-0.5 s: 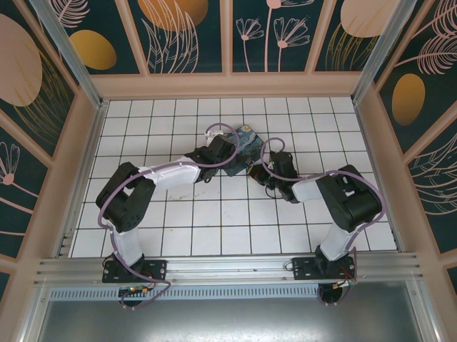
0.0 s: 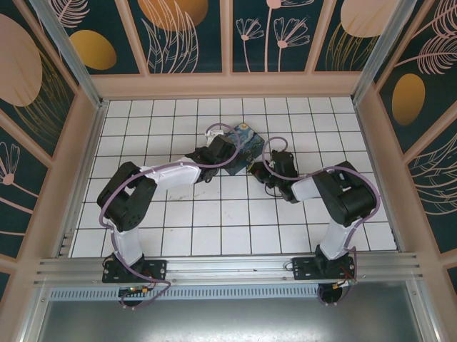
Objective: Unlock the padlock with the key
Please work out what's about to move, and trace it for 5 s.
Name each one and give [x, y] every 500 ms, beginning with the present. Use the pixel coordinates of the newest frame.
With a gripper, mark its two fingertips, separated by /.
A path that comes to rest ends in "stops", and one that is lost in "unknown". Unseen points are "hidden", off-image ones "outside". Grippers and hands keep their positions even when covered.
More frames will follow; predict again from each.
small blue padlock: [251, 163] [254, 159] [258, 154] [262, 149] [268, 140] [255, 161] [241, 183] [233, 195] stops
small silver keys: [248, 170] [252, 166] [255, 162] [259, 157] [264, 148] [251, 170] [238, 193] [230, 207] stops
robot's left gripper: [205, 153]/[229, 154] [207, 153]/[231, 153] [208, 153]/[232, 153] [209, 153]/[232, 153] [209, 153]/[233, 152] [208, 155]/[232, 156] [203, 141]/[228, 140] [187, 152]/[212, 149] [141, 146]/[170, 141] [115, 160]/[141, 152] [117, 162]/[143, 155]
robot's right gripper: [251, 168]/[252, 168] [254, 161]/[254, 161] [260, 157]/[260, 157] [261, 153]/[262, 153] [269, 143]/[269, 143] [258, 164]/[258, 165] [227, 201]/[227, 201] [237, 185]/[249, 191] [293, 130]/[314, 142] [312, 142]/[335, 153] [318, 156]/[342, 164]

